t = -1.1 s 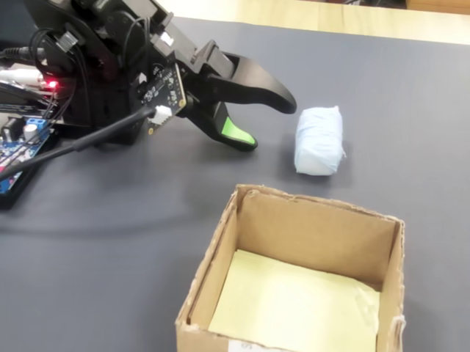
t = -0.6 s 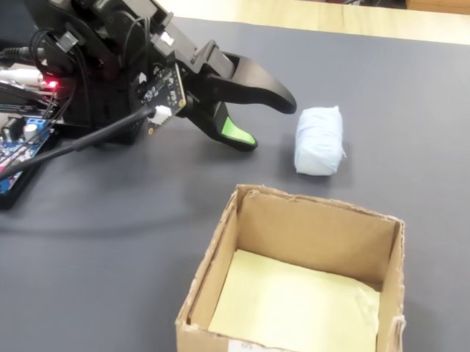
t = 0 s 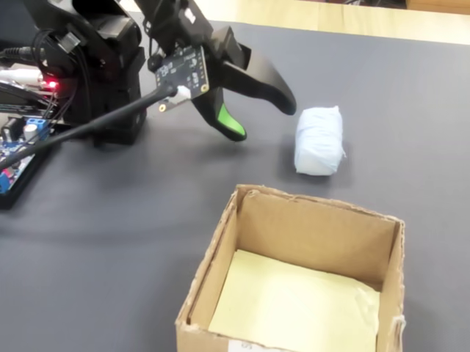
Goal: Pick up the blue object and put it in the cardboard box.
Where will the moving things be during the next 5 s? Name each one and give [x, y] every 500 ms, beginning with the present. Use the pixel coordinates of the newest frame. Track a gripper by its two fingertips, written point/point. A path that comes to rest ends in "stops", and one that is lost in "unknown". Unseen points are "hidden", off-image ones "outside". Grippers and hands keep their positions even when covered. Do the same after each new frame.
light blue yarn spool: [319, 141] [319, 141] [318, 142] [312, 144] [302, 128] [304, 142] [306, 210] [310, 290] [311, 306] stops
black robot gripper: [243, 137]/[292, 111] [281, 118]/[339, 95] [287, 142]/[342, 131] [292, 144]/[333, 135] [282, 132]/[320, 115] [287, 146]/[319, 130] [289, 179]/[316, 165] [293, 186]/[315, 163] [314, 128]/[343, 82] [292, 126]/[326, 84] [256, 144]/[294, 112]

